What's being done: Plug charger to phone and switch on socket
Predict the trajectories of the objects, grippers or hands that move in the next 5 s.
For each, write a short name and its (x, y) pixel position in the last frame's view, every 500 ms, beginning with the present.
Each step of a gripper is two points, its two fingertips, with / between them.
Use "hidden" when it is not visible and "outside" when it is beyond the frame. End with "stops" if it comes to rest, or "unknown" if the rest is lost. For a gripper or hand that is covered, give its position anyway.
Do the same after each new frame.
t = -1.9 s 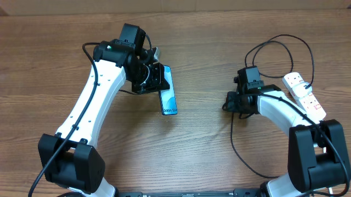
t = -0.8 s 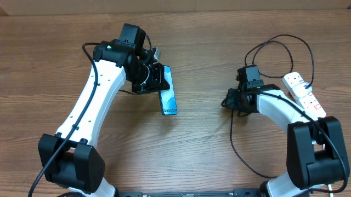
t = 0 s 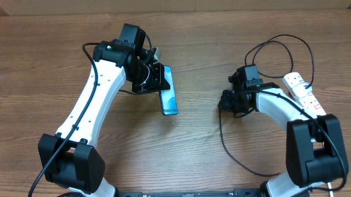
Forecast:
Galaxy smartphone: (168, 90) (174, 55) (188, 49) (192, 49) (193, 49) (192, 50) (192, 56) stops
black charger cable: (263, 95) (261, 102) (259, 100) (258, 97) stops
robot's left gripper: (167, 87)/(167, 87) (176, 51)/(176, 51) (189, 47)/(190, 47) (194, 46)/(194, 46) (194, 47)/(194, 47) (194, 48)/(194, 48) (193, 53)/(193, 53) stops
robot's right gripper: (220, 106)/(220, 106) (210, 123)/(210, 123) (203, 111)/(203, 111) (202, 93)/(202, 93) (202, 90)/(202, 90) (196, 95)/(196, 95) stops

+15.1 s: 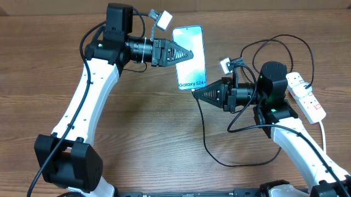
Galaxy smartphone: (189, 57) (192, 55) (184, 50) (160, 40) (151, 38) (152, 40) (152, 42) (153, 43) stops
black charger cable: (256, 97) (256, 97) (257, 98) (260, 102) (262, 104) (262, 104) (262, 104) (259, 102) (250, 99) (245, 96) (245, 94)
robot's left gripper: (192, 56)/(192, 56) (194, 54)/(194, 54) (198, 53)/(198, 53) (166, 38)/(166, 38) (154, 37)/(154, 37) (154, 38)/(154, 38) (154, 40)/(154, 40) (155, 42)/(155, 42) (157, 42)/(157, 42) stops
robot's right gripper: (196, 93)/(196, 93) (196, 91)/(196, 91) (196, 90)/(196, 90) (219, 99)/(219, 99) (217, 107)/(220, 108) (209, 108)/(232, 110) (217, 111)/(226, 112) (207, 111)/(207, 111) (170, 105)/(170, 105) (167, 92)/(167, 92) (168, 87)/(168, 87)

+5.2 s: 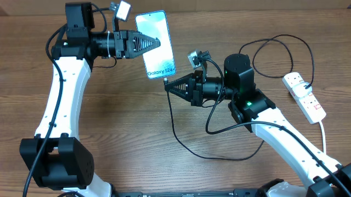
robot's left gripper: (158, 43)/(158, 43) (165, 46)/(165, 46) stops

